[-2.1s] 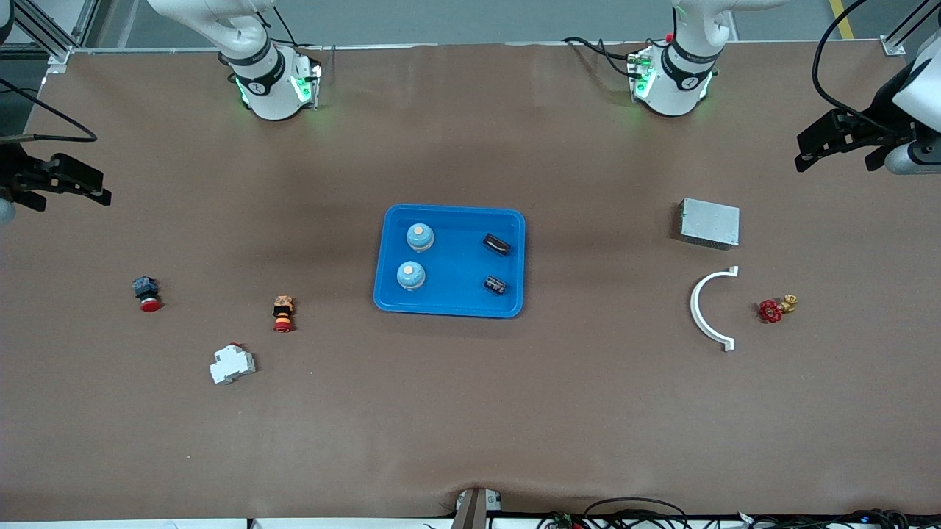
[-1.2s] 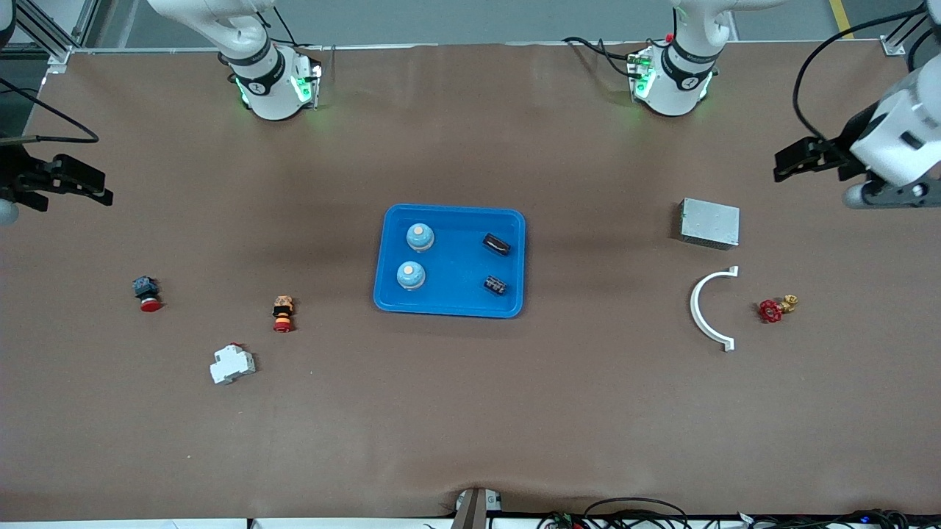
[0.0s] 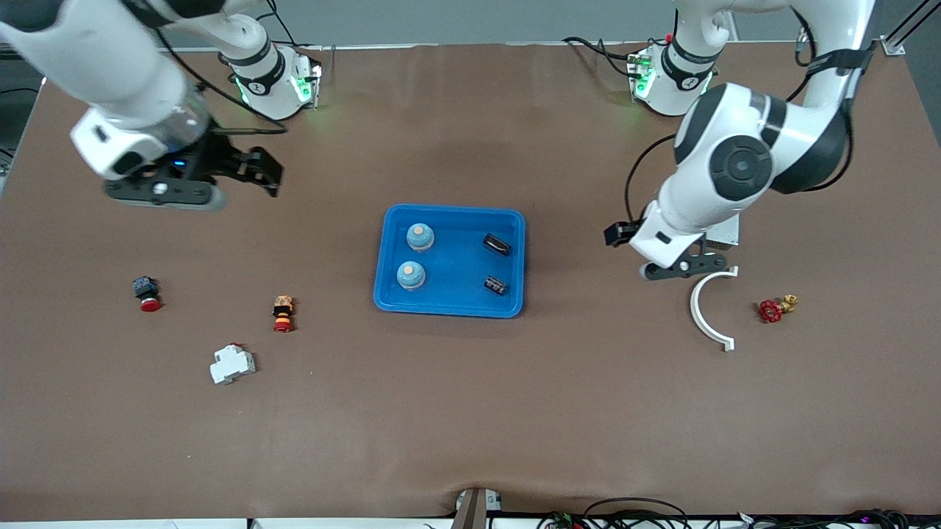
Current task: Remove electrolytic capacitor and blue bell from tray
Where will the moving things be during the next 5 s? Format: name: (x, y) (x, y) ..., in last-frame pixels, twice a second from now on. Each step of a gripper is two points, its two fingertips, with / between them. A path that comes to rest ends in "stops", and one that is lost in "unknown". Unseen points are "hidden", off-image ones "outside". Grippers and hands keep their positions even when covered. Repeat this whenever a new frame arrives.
blue bell: (410, 275) (410, 275) (410, 275) (410, 275) (410, 275) (410, 275) (410, 275) (410, 275) (410, 275) hidden (241, 256)
robot's left gripper: (616, 243)/(662, 236) (574, 253)/(616, 242) (535, 262)/(571, 243) (509, 260)/(538, 236) (491, 259)/(508, 242) (493, 255)/(503, 243) (498, 256)/(506, 246) (540, 271)/(548, 259) (612, 294)/(619, 281) (679, 305)/(687, 293) (711, 312)/(720, 300)
robot's right gripper: (217, 188)/(274, 191) (319, 229)/(369, 228) (353, 248)/(399, 246) (368, 264)/(412, 261) (393, 272)/(433, 270) (390, 272)/(428, 272) (391, 277)/(428, 277) (392, 279)/(427, 279) (398, 281)/(423, 281) (373, 256)/(403, 254) (193, 264)/(227, 250)

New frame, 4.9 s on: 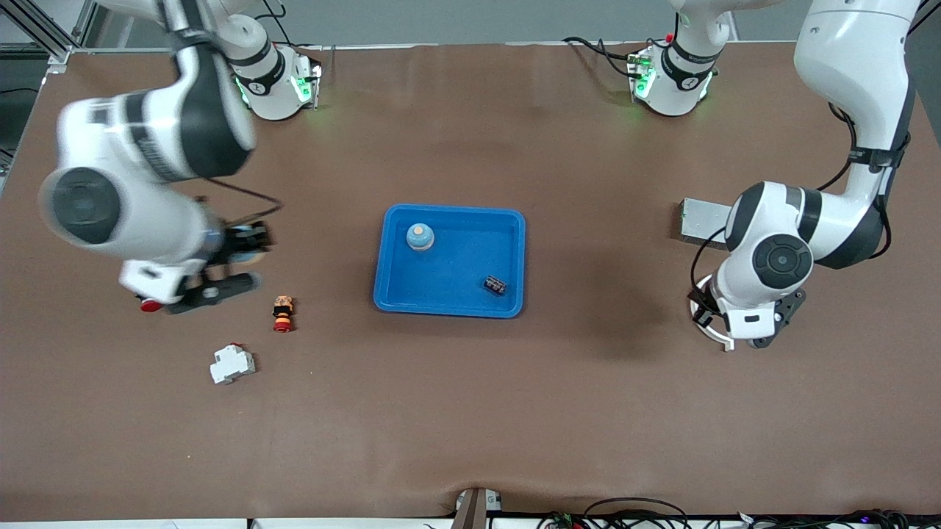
blue bell: (246, 251) (221, 276) (196, 301) (172, 325) (190, 319) (198, 320) stops
robot's left gripper: (704, 310)/(713, 298) (728, 317)/(737, 306) (729, 319)/(737, 308) (726, 318)/(734, 308) (728, 316)/(737, 305) (743, 328)/(769, 299) (724, 336)/(754, 307) (659, 329)/(689, 300) (584, 315)/(609, 282) (513, 305)/(533, 272) (485, 306)/(500, 280)
robot's right gripper: (230, 258)/(264, 246) (104, 300)/(137, 280) (117, 340)/(144, 319) (167, 333)/(188, 314) (184, 328)/(204, 311) (188, 332)/(209, 315) (182, 334)/(212, 310) (198, 294)/(233, 277) (295, 234)/(341, 235) (370, 228)/(412, 235) (387, 230)/(426, 237)

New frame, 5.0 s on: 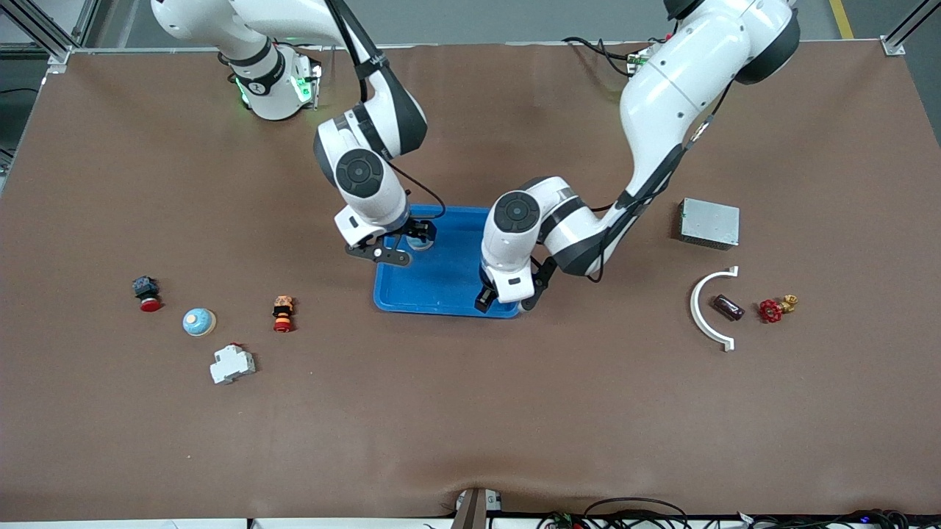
blue bell: (421, 237) (421, 237) (421, 237) (421, 237) (421, 237) hidden (262, 260) (193, 300) hidden hidden (156, 365)
robot's left gripper: (485, 306)/(500, 280) (483, 304)/(497, 280) (484, 296)/(491, 285) (484, 297)/(491, 286) (483, 299)/(490, 288) (493, 303)/(500, 291) (546, 312)/(554, 299) (603, 303)/(612, 291) (650, 286)/(661, 276) (657, 276)/(669, 268) (657, 291)/(670, 285)
robot's right gripper: (385, 230)/(424, 237) (396, 229)/(433, 236) (399, 236)/(435, 243) (402, 238)/(435, 244) (409, 240)/(434, 244) (384, 234)/(412, 235) (249, 271)/(282, 260) (147, 330)/(177, 308) (119, 369)/(144, 344) (134, 384)/(155, 358) (153, 382)/(171, 357)

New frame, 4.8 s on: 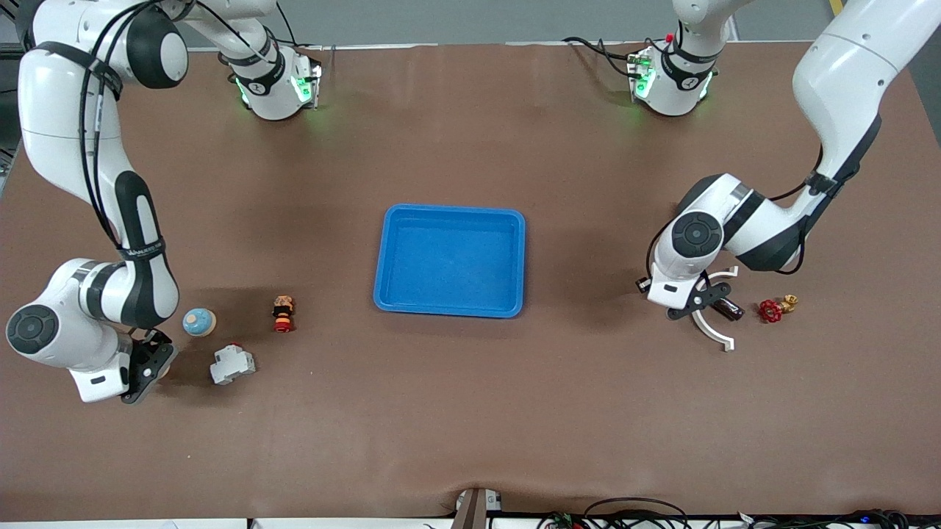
robot's left gripper: (657, 285)/(670, 279) (659, 298)/(672, 292) (662, 301)/(677, 295) (664, 320)/(701, 304) (693, 339)/(732, 316) (736, 331)/(781, 303) (749, 317)/(806, 295) (788, 267)/(855, 260) (845, 204)/(921, 198) (857, 156)/(931, 150) (833, 146)/(903, 142)
robot's right gripper: (148, 382)/(166, 357) (156, 383)/(174, 358) (152, 387)/(175, 356) (153, 371)/(178, 336) (160, 309)/(199, 282) (173, 209)/(221, 198) (147, 170)/(193, 163) (97, 161)/(148, 157) (84, 169)/(137, 166) (73, 187)/(119, 186) (75, 200)/(126, 197)

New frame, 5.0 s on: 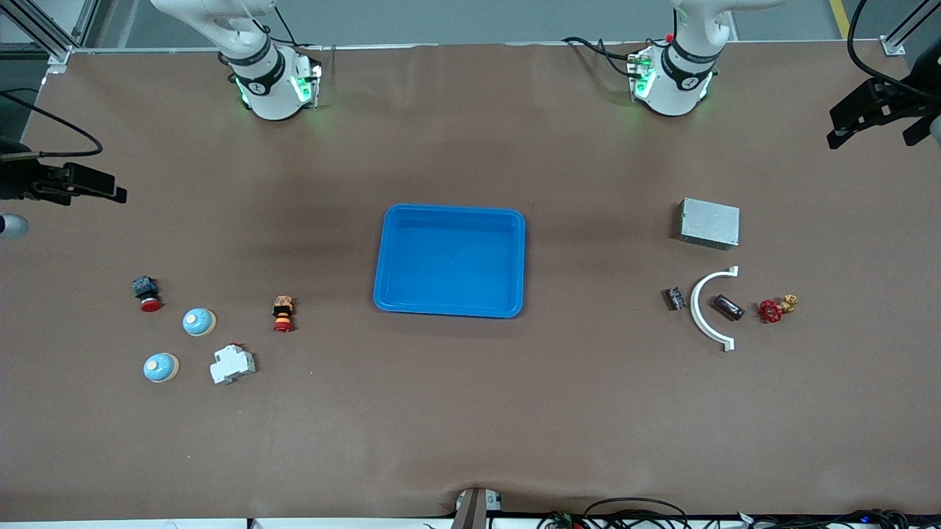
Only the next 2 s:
robot's left gripper: (831, 145)/(901, 142) (808, 146)/(877, 145) (801, 151)/(868, 150) (810, 148)/(878, 146) (802, 150)/(869, 150)
robot's right gripper: (73, 200)/(125, 197) (65, 204)/(122, 201) (32, 216)/(95, 215) (22, 224)/(85, 223) (28, 223)/(91, 222)

